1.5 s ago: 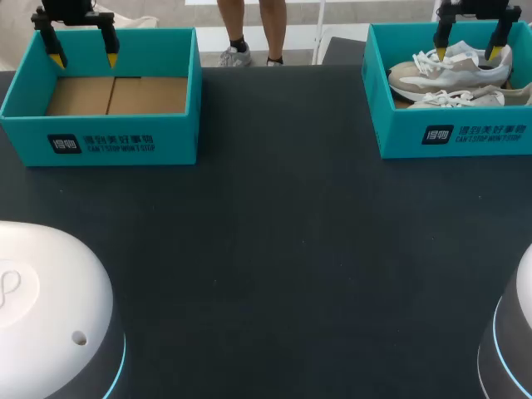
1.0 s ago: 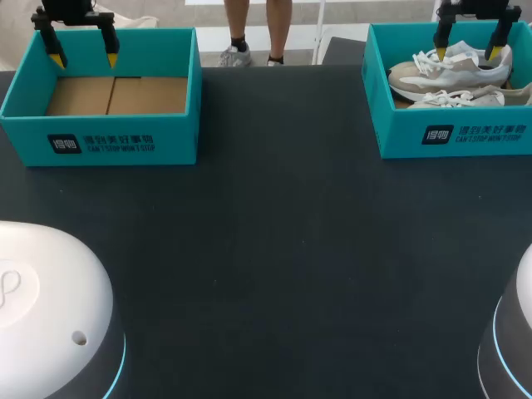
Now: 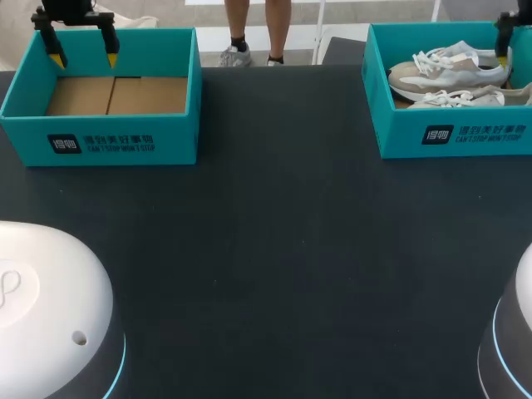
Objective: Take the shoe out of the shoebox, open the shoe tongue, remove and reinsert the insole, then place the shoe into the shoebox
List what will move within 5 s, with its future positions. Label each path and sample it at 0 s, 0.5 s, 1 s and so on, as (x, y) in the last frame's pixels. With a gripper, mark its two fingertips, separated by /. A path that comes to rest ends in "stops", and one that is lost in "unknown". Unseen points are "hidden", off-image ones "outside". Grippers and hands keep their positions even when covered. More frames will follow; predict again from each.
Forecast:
white and beige sneaker: (471, 108) (471, 108) (471, 108) (469, 106) (470, 97) (474, 77) (472, 46) (469, 37) (451, 57) (435, 88) (424, 107)
robot's right gripper: (502, 71)/outside (522, 92)/outside (522, 97)/outside (526, 109)/outside outside outside outside outside outside (521, 95)/(527, 94) (523, 100)/(529, 99)

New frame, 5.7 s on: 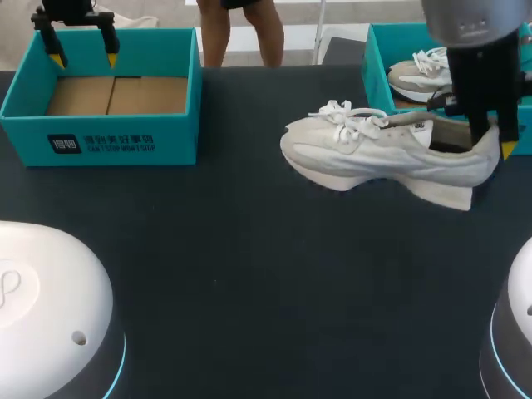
white and beige sneaker: (390, 155) (371, 176) (350, 185) (297, 222) (267, 245) (256, 259) (256, 263) stops
robot's right gripper: (493, 161)/(499, 160) (481, 183)/(488, 183) (451, 193)/(457, 193) (386, 222)/(391, 222) (350, 249)/(355, 248) (332, 249)/(337, 248) (333, 253)/(337, 252) (320, 253)/(352, 244) (320, 237)/(367, 219) (325, 241)/(364, 204) (326, 249)/(356, 205)

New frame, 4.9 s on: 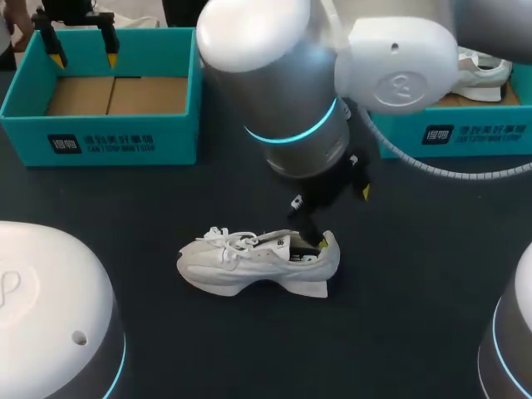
robot's right gripper: (325, 246)/(359, 204) (331, 254)/(344, 203) (344, 254)/(352, 204) (370, 236)/(380, 193) (387, 252)/(385, 208) (385, 258)/(386, 215) (392, 275)/(388, 231) (395, 279)/(392, 236) (392, 280)/(390, 238) (381, 286)/(379, 244) (377, 282)/(376, 242)

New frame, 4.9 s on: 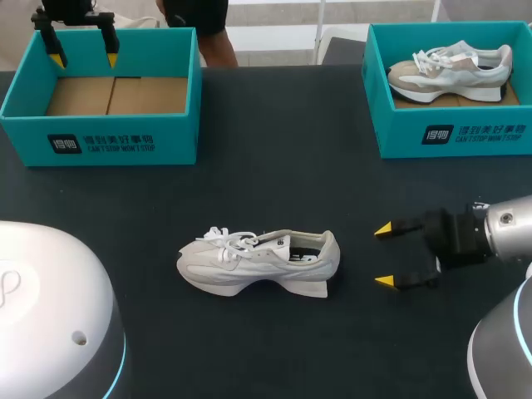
white and beige sneaker: (259, 263) (259, 263) (259, 263) (259, 263) (259, 263) (260, 263) (260, 263) (268, 261) (276, 259) stops
robot's right gripper: (378, 283)/(377, 242) (372, 280)/(373, 239) (353, 282)/(358, 243) (337, 284)/(343, 245) (324, 287)/(331, 248) (311, 288)/(317, 250) (302, 290)/(307, 255) (315, 283)/(317, 249) (322, 282)/(320, 249) stops

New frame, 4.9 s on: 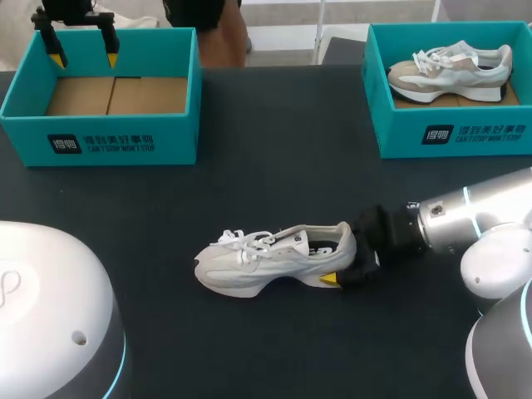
robot's left gripper: (68, 69)/(111, 68) (121, 90)/(164, 78) (177, 129)/(221, 116) (181, 131)/(225, 119) (218, 162)/(266, 152) (249, 195)/(298, 189) (265, 227)/(312, 223) (270, 240)/(316, 238) (264, 248)/(308, 248) (256, 248)/(299, 251) (263, 245)/(293, 247)

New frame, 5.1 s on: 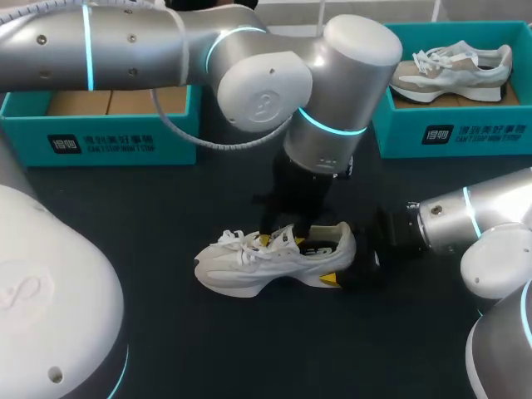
robot's left gripper: (265, 245)/(288, 247) (268, 237)/(270, 237) (229, 253)/(231, 253) (208, 266)/(210, 266) (201, 268)/(216, 267) (189, 250)/(236, 246) (217, 201)/(267, 205) (241, 180)/(286, 197) (265, 180)/(292, 207) (298, 219)/(301, 231) (304, 229)/(304, 229)

